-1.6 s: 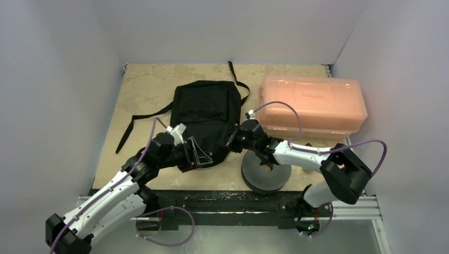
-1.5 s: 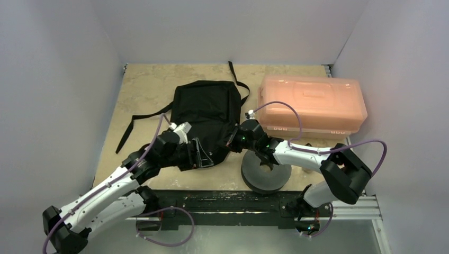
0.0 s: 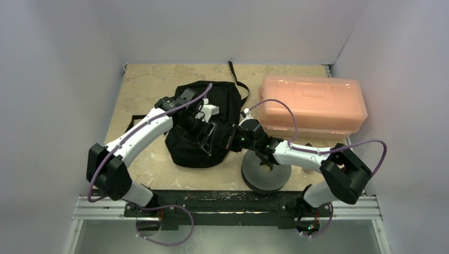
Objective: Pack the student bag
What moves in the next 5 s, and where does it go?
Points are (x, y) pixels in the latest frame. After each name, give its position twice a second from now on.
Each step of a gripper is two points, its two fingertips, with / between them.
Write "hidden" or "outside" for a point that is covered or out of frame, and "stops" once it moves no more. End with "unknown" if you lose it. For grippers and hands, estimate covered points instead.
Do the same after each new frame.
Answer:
robot's left gripper: (199, 146)/(210, 151) (204, 150)/(208, 152) (203, 152)/(204, 153) (178, 152)/(178, 152) (202, 152)/(203, 152) (200, 156)/(201, 156) (168, 146)/(169, 145) (176, 146)/(177, 146) (180, 151)/(180, 150) (176, 149)/(177, 149) (162, 140)/(162, 140)
robot's right gripper: (216, 145)/(216, 145) (216, 145)/(216, 145) (216, 145)/(216, 145) (224, 139)/(225, 139) (214, 141)/(228, 143) (228, 150)/(228, 150) (231, 142)/(231, 142) (229, 145)/(245, 134) (190, 169)/(194, 150) (194, 156)/(194, 156) (195, 168)/(196, 162)

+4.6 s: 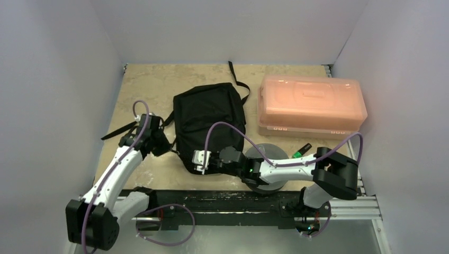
robot's left gripper: (170, 149)/(170, 148) (164, 138)/(165, 137) (169, 148)/(170, 148) (167, 144)/(167, 144) (165, 132)/(166, 131) (158, 131)/(169, 124) (192, 120)/(202, 116) (180, 141)/(192, 135) (188, 144)/(189, 144) stops
robot's right gripper: (196, 158)/(196, 158) (190, 171)/(192, 156) (176, 161)/(178, 149) (190, 160)/(190, 160) (196, 167)/(196, 166) (190, 160)/(199, 143) (211, 110)/(221, 108) (212, 113)/(220, 111) (213, 114)/(213, 114) (178, 123)/(178, 123) (176, 124)/(187, 121)

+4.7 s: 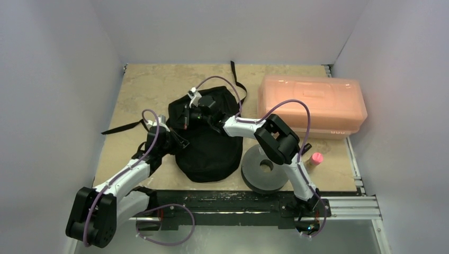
small bottle with pink cap: (313, 161) hidden hidden hidden (313, 161) (313, 161) (306, 158) (264, 137) (231, 117) (228, 120) (225, 124)
robot's left gripper: (188, 142)/(188, 141) (181, 143)/(189, 139) (184, 141)/(193, 137) (185, 140)/(193, 137) (185, 137)/(193, 134) (185, 132)/(193, 131) (185, 133)/(193, 131) (189, 128)/(198, 124) (196, 108)/(204, 105) (211, 132)/(216, 132) (201, 129)/(212, 130)
robot's right gripper: (172, 126)/(172, 126) (206, 115)/(224, 106) (283, 124)/(301, 135) (308, 138)/(323, 156) (313, 142)/(327, 160) (308, 150)/(320, 160) (310, 150)/(318, 157) (285, 134)/(294, 136) (234, 110)/(241, 109) (233, 105)/(240, 104) (229, 120)/(236, 119)

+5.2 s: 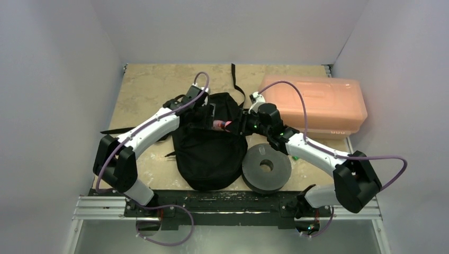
small bottle with pink cap: (223, 126) (224, 126) (222, 130) (215, 133) hidden (195, 131) stops
robot's left gripper: (197, 125)/(212, 127) (196, 125)/(209, 130) (200, 123)/(201, 123) (203, 123)/(203, 123) (196, 120)/(197, 120) (195, 121)/(196, 121) stops
robot's right gripper: (227, 127)/(233, 126) (229, 129)/(235, 128) (229, 132)/(236, 131) (220, 136)/(226, 134) (194, 128)/(201, 125) (199, 132)/(213, 125) (200, 135)/(203, 134) (203, 132)/(211, 128) (250, 142)/(268, 143) (290, 142)/(304, 156) (296, 144)/(308, 158)

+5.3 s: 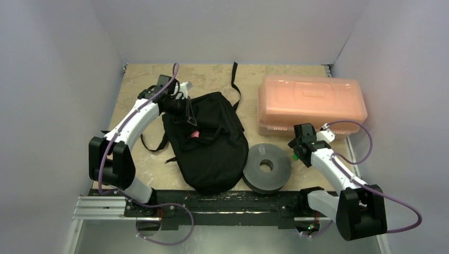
black marker with green cap: (301, 152) (300, 153) hidden hidden hidden (210, 134) (210, 145) (203, 142) hidden (205, 131) hidden
robot's left gripper: (196, 124)/(197, 124) (197, 125)/(198, 124) (197, 125)/(198, 124) (197, 125)/(198, 125) (197, 125)/(197, 125) (196, 125)/(197, 125) (196, 125)/(197, 125) (196, 125)/(197, 125) (197, 124)/(197, 123) (197, 124)/(197, 124) (180, 119)/(196, 118)
robot's right gripper: (295, 147)/(307, 159) (295, 149)/(303, 159) (298, 153)/(302, 157) (309, 148)/(312, 153) (304, 107)/(308, 110) (210, 142)/(214, 140) (205, 144)/(209, 143) (204, 136)/(209, 136) (201, 127)/(211, 126) (206, 135)/(222, 128) (189, 143)/(204, 132)

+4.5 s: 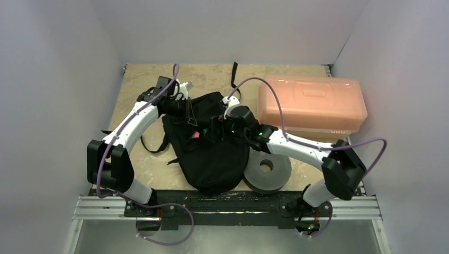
robot's left gripper: (197, 124)/(197, 124) (180, 119)/(197, 119) (127, 130)/(149, 121) (148, 151)/(165, 139) (177, 160)/(186, 150) (183, 156)/(192, 148) (187, 147)/(194, 141) (191, 150)/(194, 148) (185, 146)/(185, 146) (181, 146)/(182, 146) (179, 147)/(180, 146)
robot's right gripper: (206, 135)/(222, 128) (189, 143)/(204, 132) (175, 134)/(190, 123) (186, 137)/(186, 137) (194, 132)/(194, 132) (191, 136)/(191, 136) (191, 135)/(191, 135) (194, 135)/(194, 135) (223, 116)/(223, 116) stops

